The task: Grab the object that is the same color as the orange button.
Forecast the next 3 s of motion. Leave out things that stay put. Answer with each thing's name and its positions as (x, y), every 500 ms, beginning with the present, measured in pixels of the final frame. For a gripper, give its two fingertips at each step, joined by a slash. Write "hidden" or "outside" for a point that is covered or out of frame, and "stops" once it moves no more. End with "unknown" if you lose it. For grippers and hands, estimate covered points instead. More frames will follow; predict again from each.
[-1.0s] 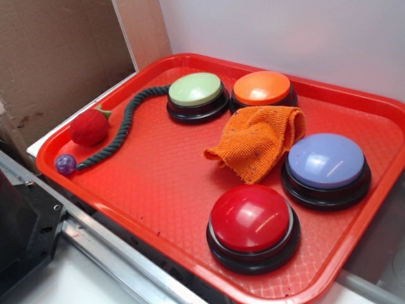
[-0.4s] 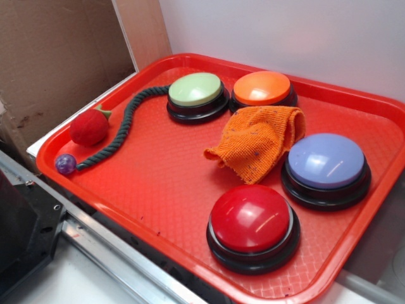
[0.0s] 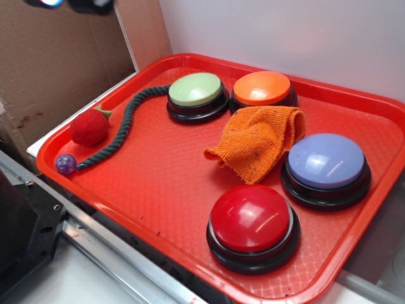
orange cloth: (258, 141) (258, 141) (258, 141) (257, 147) (259, 150) (254, 139) (221, 102)
robot's right gripper: (68, 10)/(109, 16) (167, 74)/(216, 74) (207, 123)/(257, 125) (222, 149)/(271, 156) (230, 154)/(273, 162) (239, 156)/(260, 158) (211, 114)/(224, 117)

